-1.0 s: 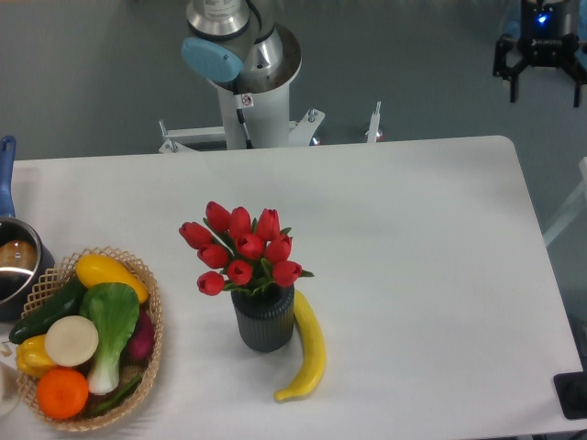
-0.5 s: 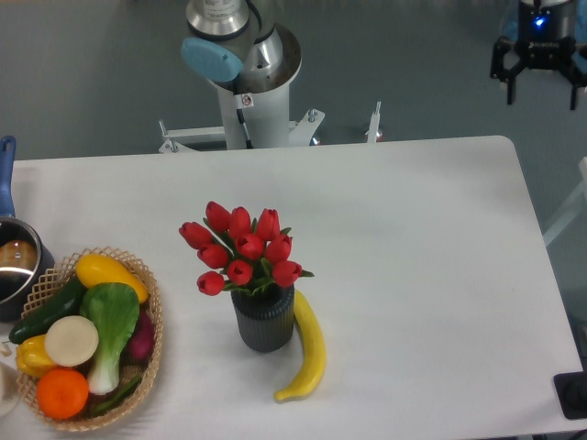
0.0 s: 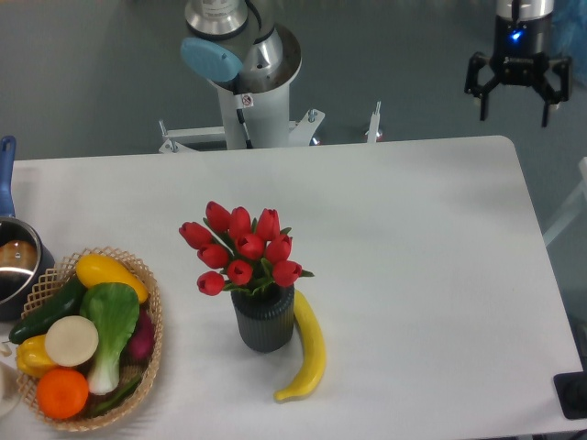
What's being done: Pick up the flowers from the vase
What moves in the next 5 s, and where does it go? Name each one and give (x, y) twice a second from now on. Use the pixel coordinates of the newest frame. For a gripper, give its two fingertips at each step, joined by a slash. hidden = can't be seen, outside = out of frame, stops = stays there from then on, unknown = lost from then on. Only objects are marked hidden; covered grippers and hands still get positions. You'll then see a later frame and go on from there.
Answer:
gripper: (543, 122)/(485, 118) (485, 157)/(430, 149) (425, 182)/(371, 166) (369, 219)/(319, 193) (353, 235)/(305, 206) (334, 271)/(290, 237) (304, 285)/(264, 247) (278, 288)/(241, 248) (269, 289)/(236, 253) (267, 293)/(241, 264) (264, 290)/(242, 267)

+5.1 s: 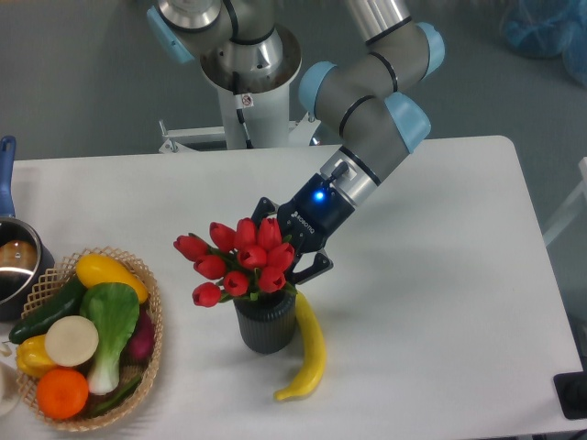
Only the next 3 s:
red tulip bouquet: (243, 269) (251, 264) (256, 253) (257, 230) (247, 191) (246, 157) (380, 143)
gripper: (264, 290)/(242, 267) (274, 287)/(251, 265) (277, 277)/(251, 253) (285, 258)/(257, 234) (271, 223)/(241, 198) (256, 190)/(225, 165) (387, 176)/(351, 156)

